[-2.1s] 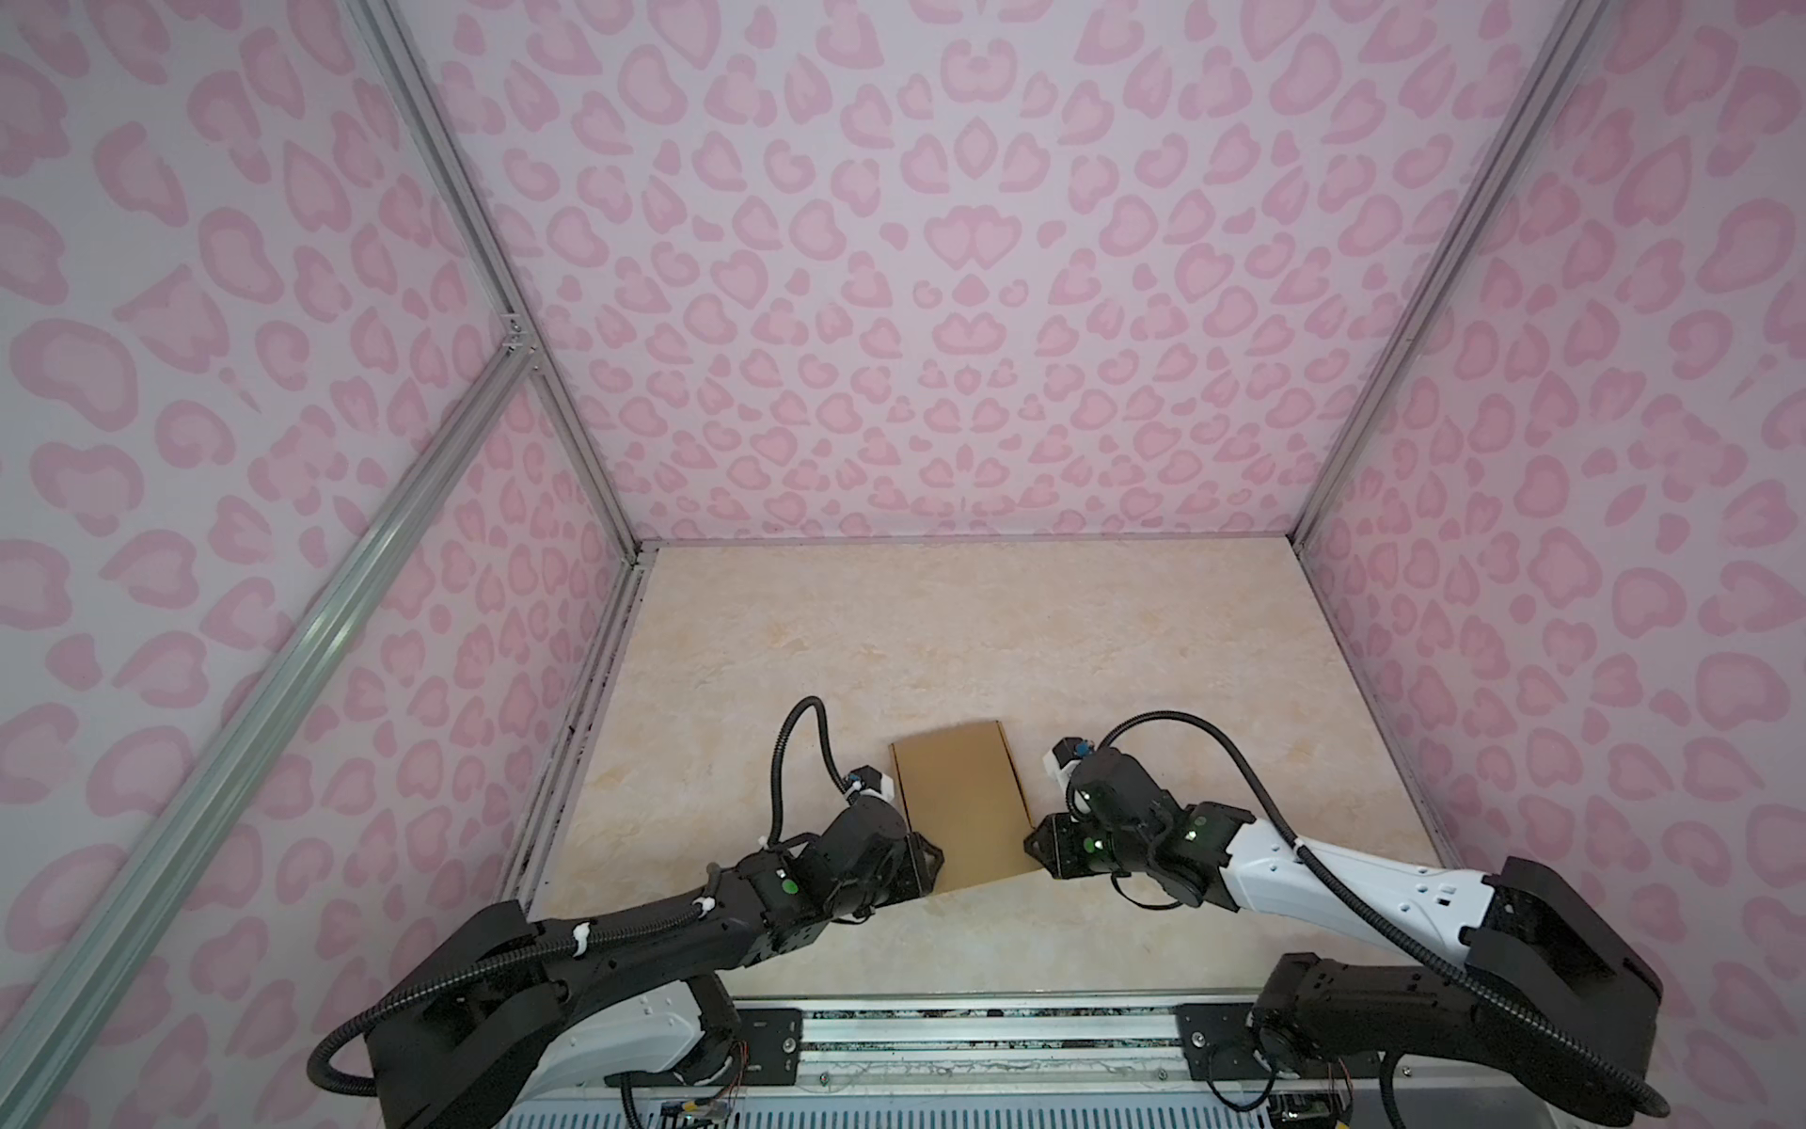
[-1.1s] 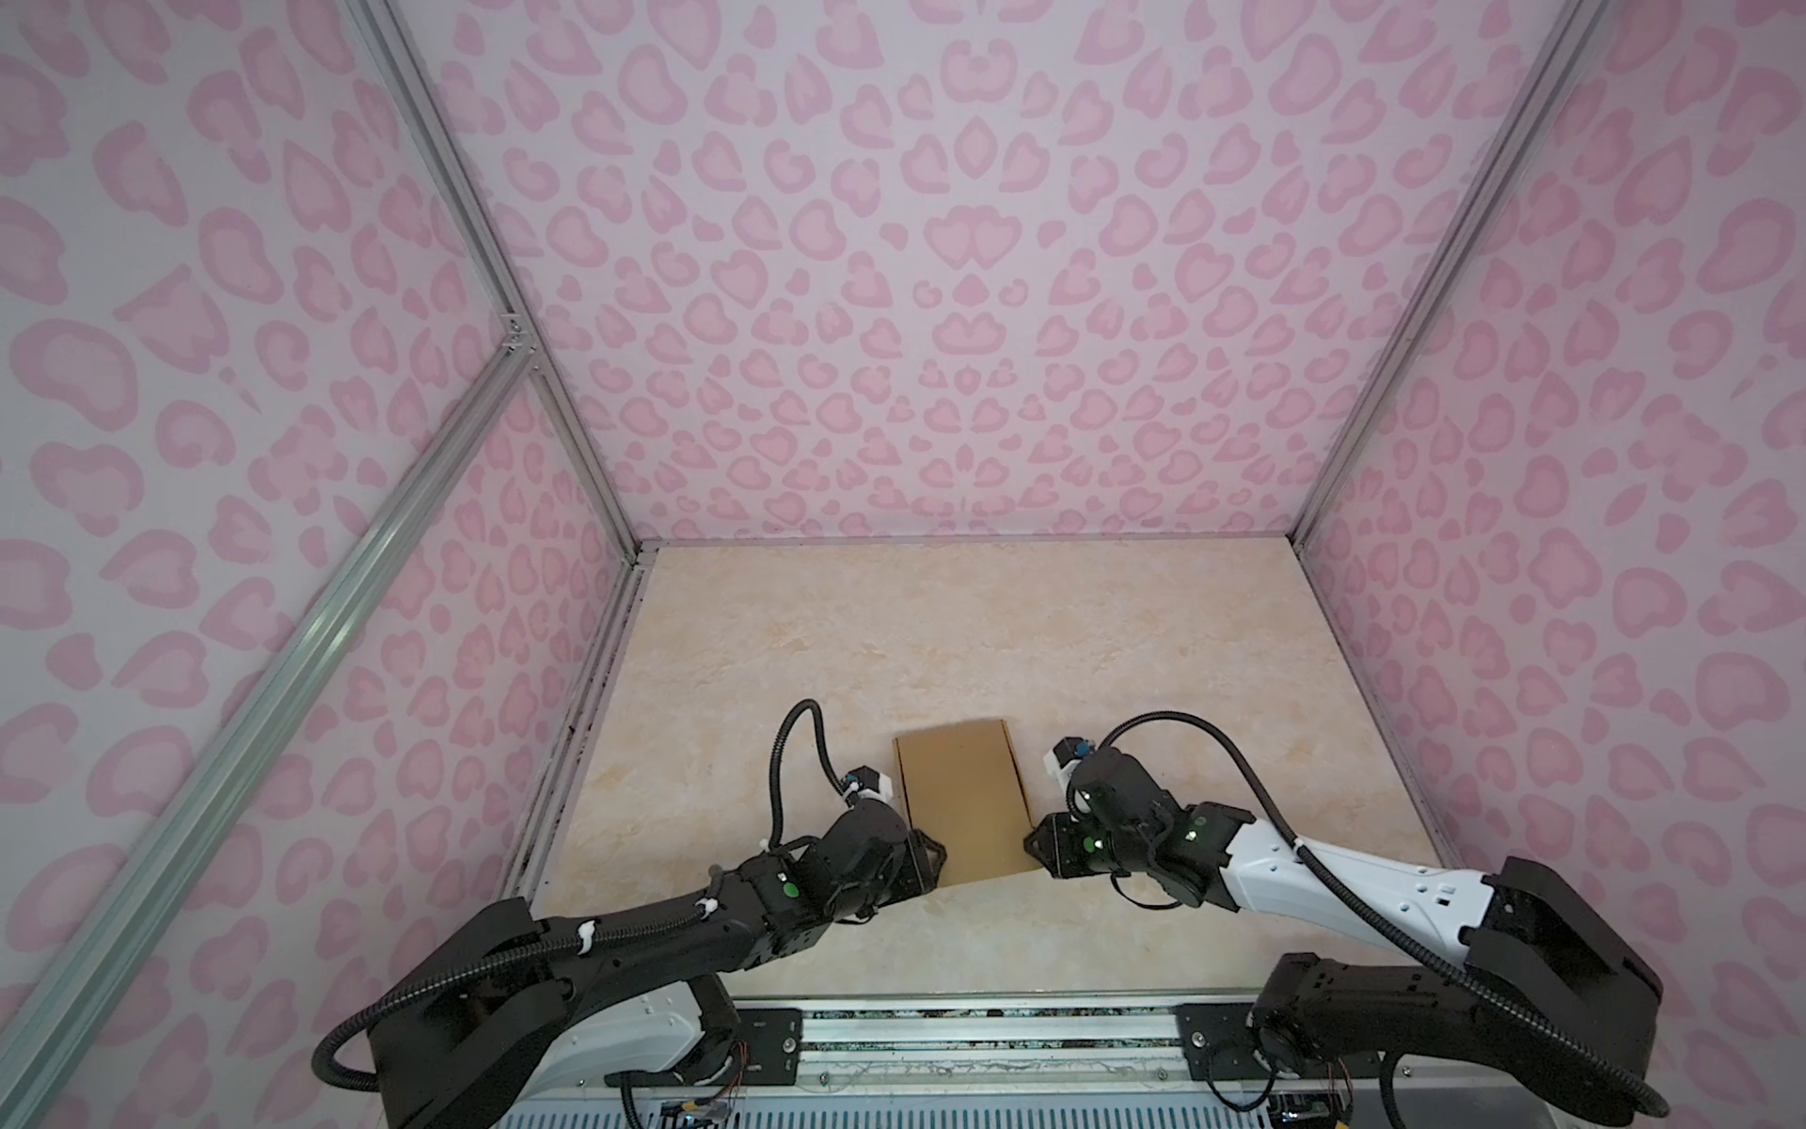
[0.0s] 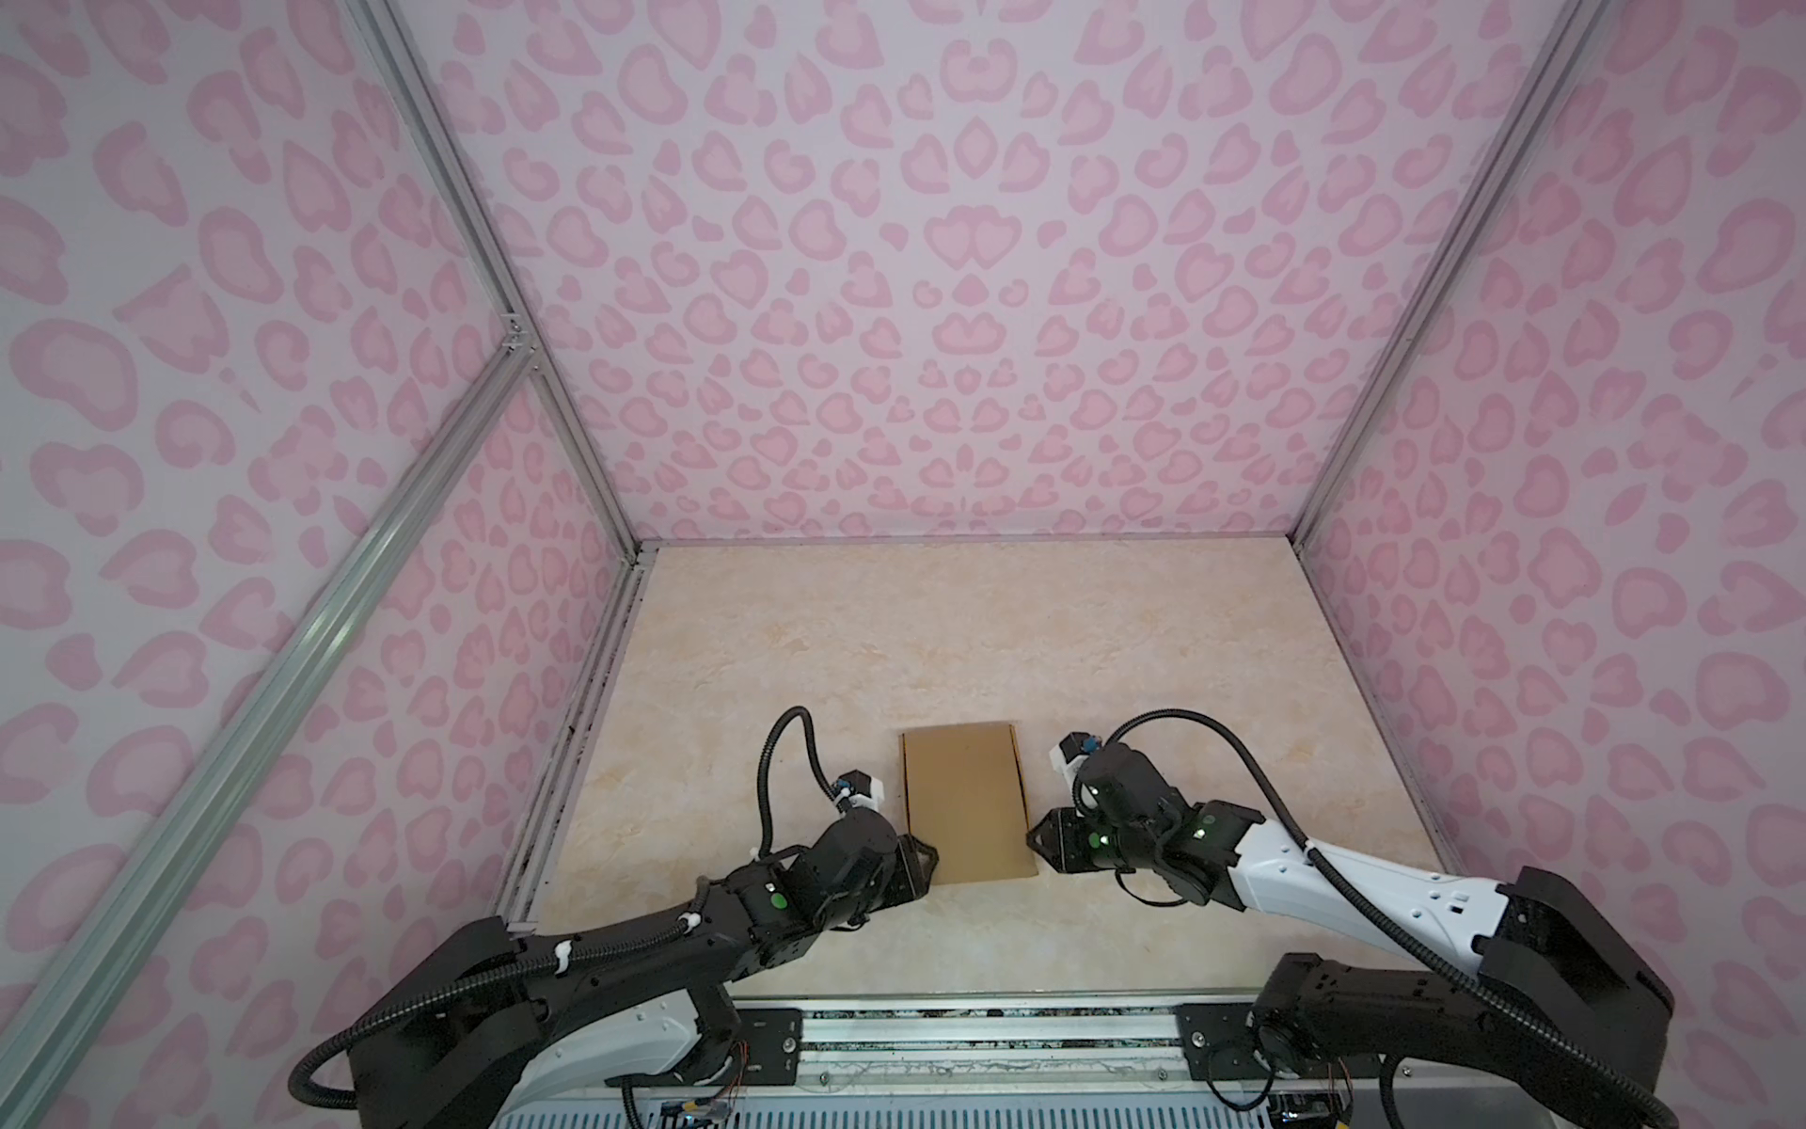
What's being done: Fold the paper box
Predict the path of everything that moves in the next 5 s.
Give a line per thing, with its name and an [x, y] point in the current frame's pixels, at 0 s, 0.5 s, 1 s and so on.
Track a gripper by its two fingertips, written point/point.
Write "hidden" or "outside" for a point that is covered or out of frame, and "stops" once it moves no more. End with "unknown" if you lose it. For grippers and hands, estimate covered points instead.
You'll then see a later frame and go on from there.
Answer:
robot's left gripper: [908, 864]/[936, 856] [905, 855]/[934, 848] [910, 732]/[948, 731] [929, 727]/[965, 733] [932, 743]/[967, 749] [934, 743]/[967, 749] [930, 727]/[965, 732] [895, 817]/[930, 817] [906, 837]/[939, 833] stops
robot's right gripper: [1027, 841]/[1040, 840] [1024, 853]/[1036, 851] [1009, 873]/[1019, 869] [988, 868]/[998, 864] [980, 874]/[990, 871] [981, 879]/[991, 876] [1014, 859]/[1037, 853] [1028, 857]/[1055, 853] [1015, 859]/[1038, 856] stops

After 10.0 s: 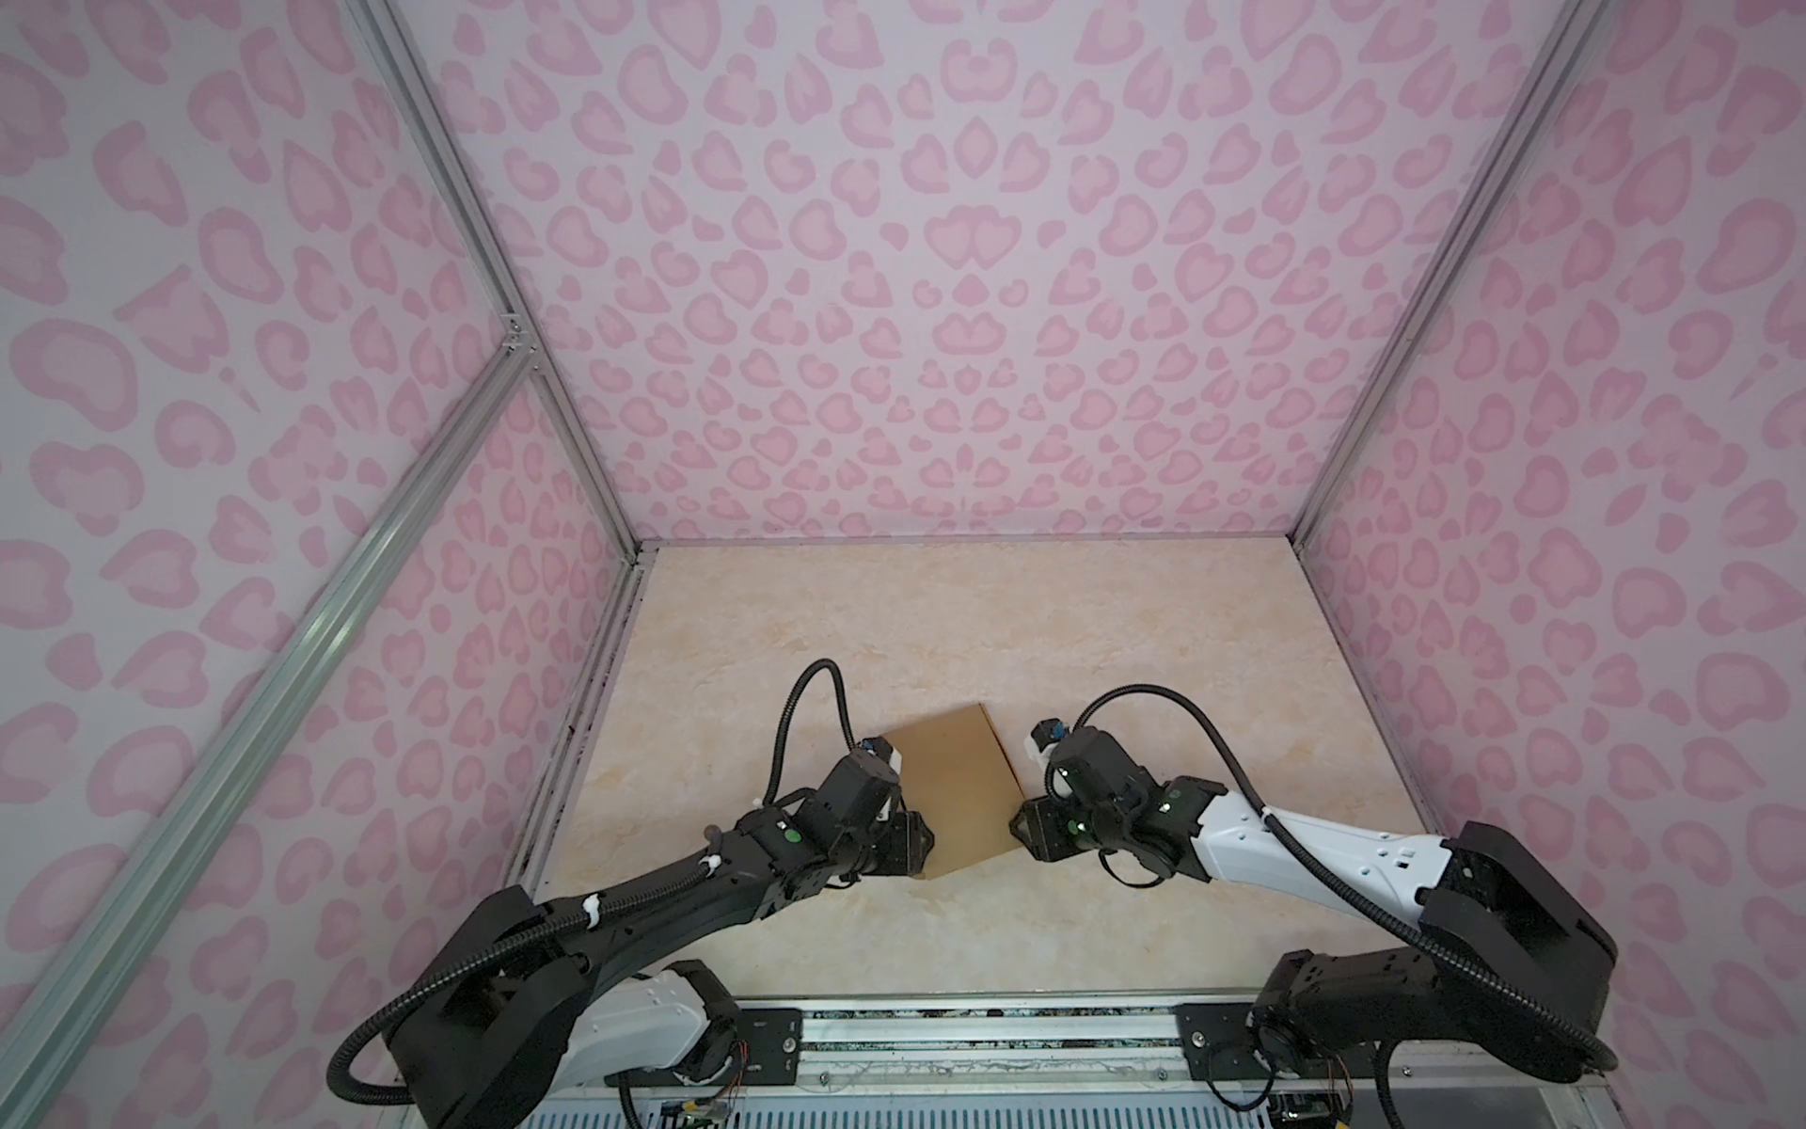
robot's right gripper: [1012, 828]/[1040, 821] [1022, 808]/[1055, 798] [1012, 819]/[1043, 808] [1011, 814]/[1042, 803] [999, 804]/[1030, 793] [1020, 794]/[1054, 783] [1002, 809]/[1032, 798] [996, 815]/[1023, 806] stops

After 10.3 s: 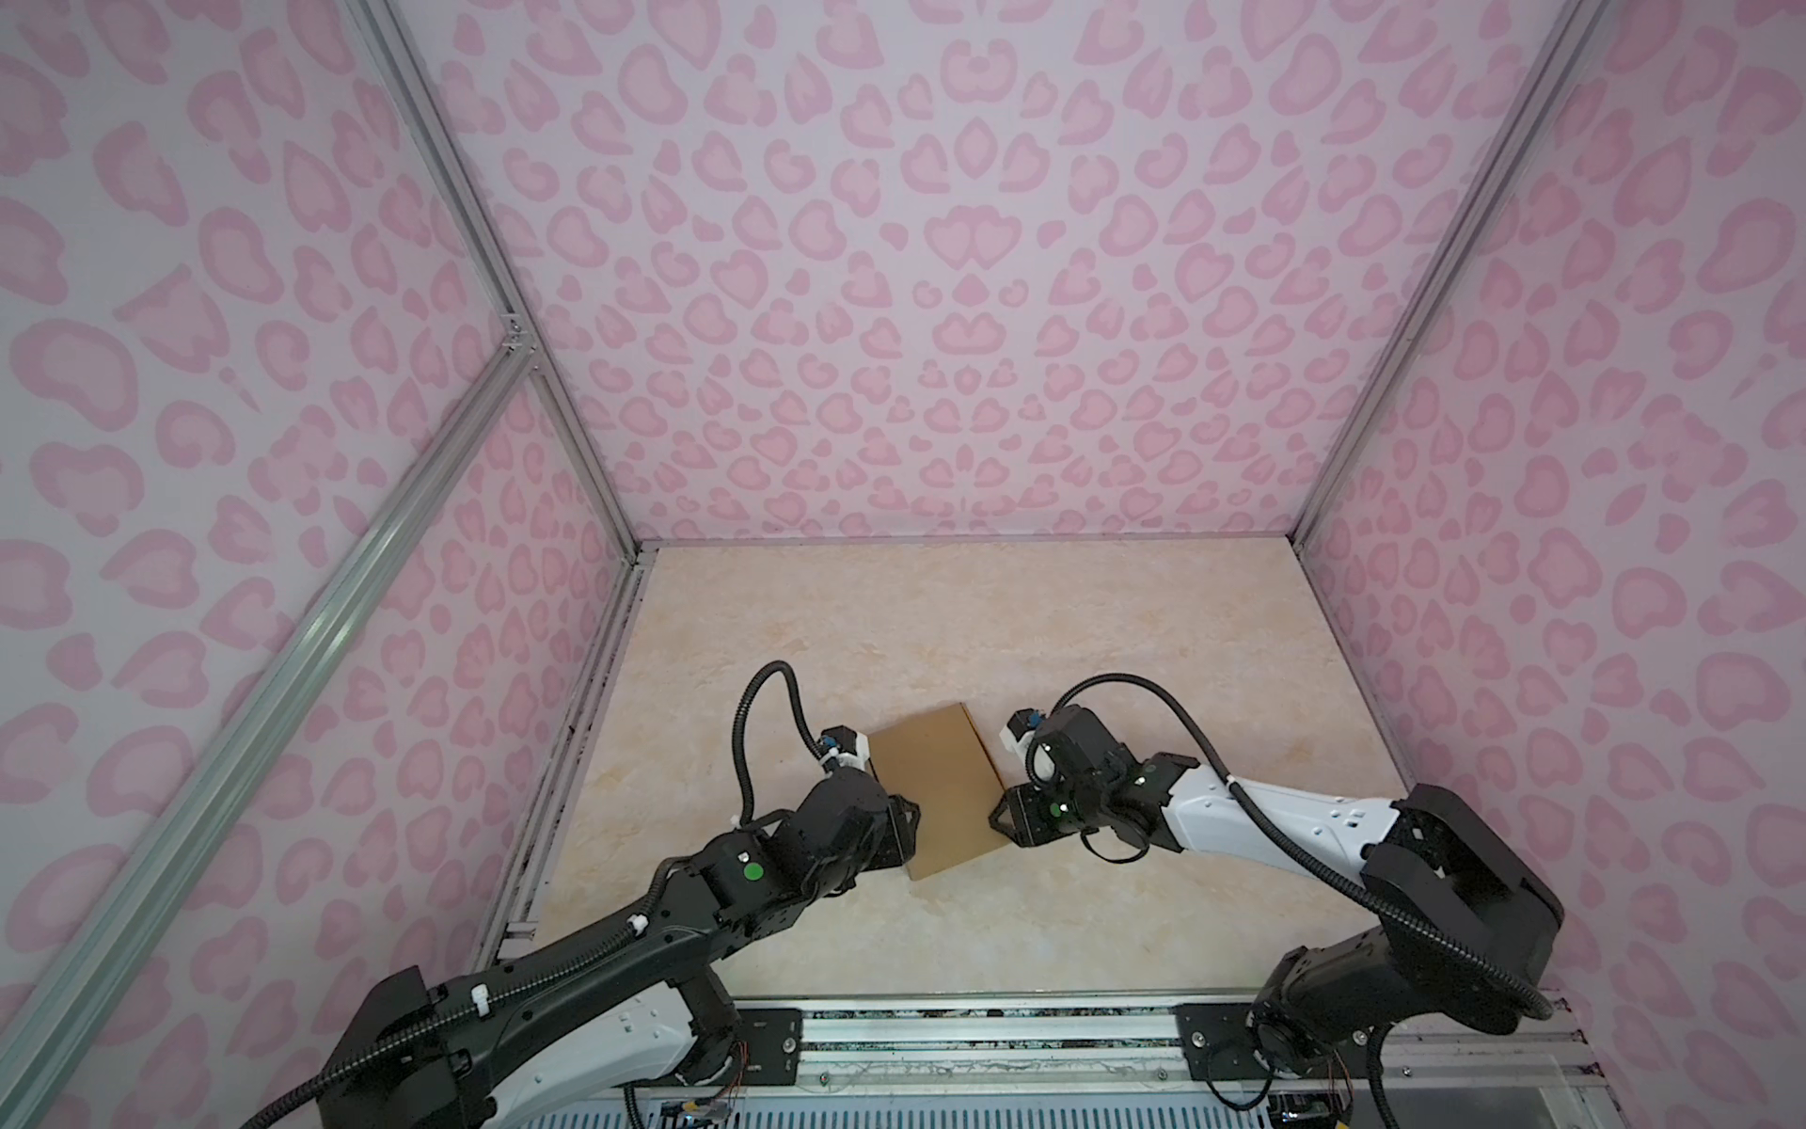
robot's left gripper: [883, 817]/[918, 811] [860, 762]/[898, 757] [871, 727]/[909, 723] [868, 677]/[902, 674] [887, 688]/[918, 684] [893, 703]/[922, 699] [900, 707]/[928, 703] [907, 708]/[934, 705] [914, 706]/[940, 703] stops
robot's right gripper: [991, 823]/[1013, 816] [988, 813]/[1013, 805] [1003, 796]/[1031, 789] [1002, 837]/[1027, 825] [979, 866]/[1005, 854] [967, 855]/[991, 844] stops

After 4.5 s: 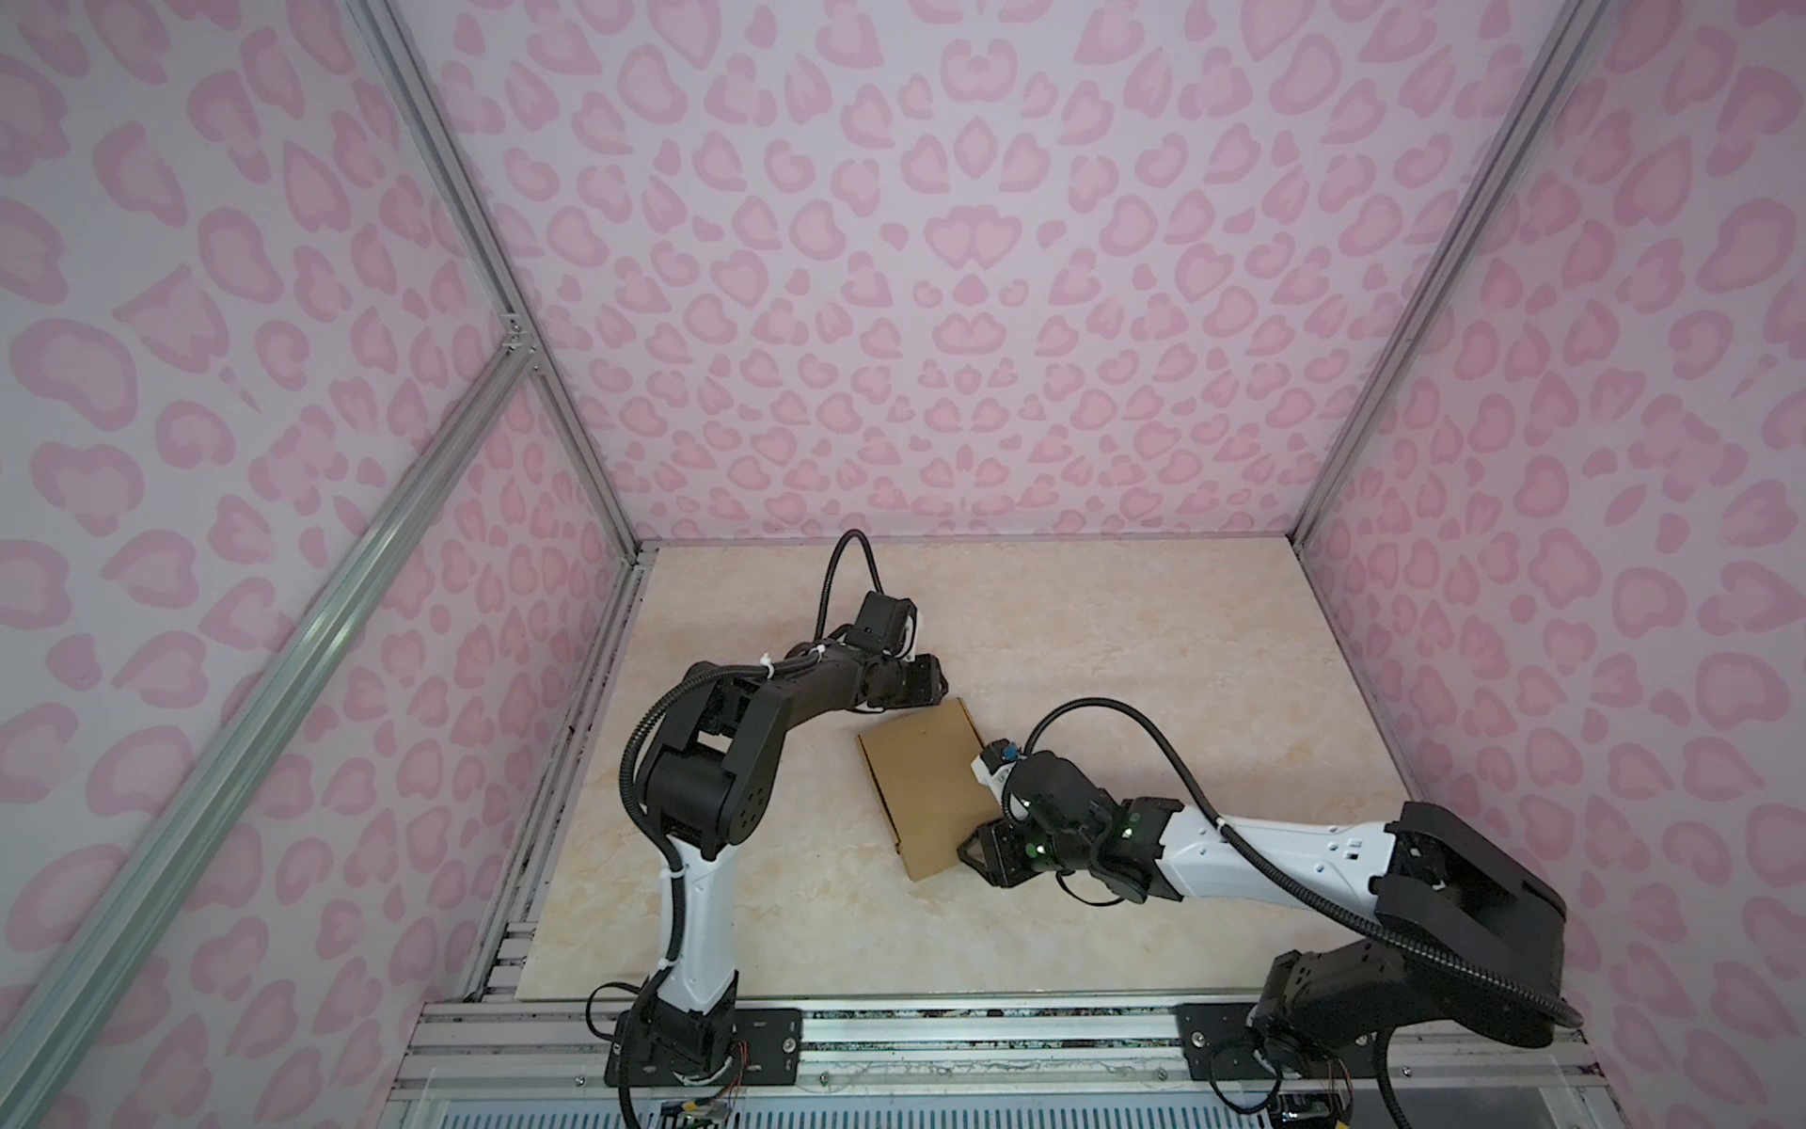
robot's right gripper: [960, 854]/[984, 844] [959, 849]/[982, 840] [959, 840]/[982, 831] [957, 840]/[980, 831] [946, 861]/[969, 851] [939, 861]/[962, 851] [934, 856]/[956, 847] [931, 854]/[952, 844] [930, 848]/[951, 837] stops

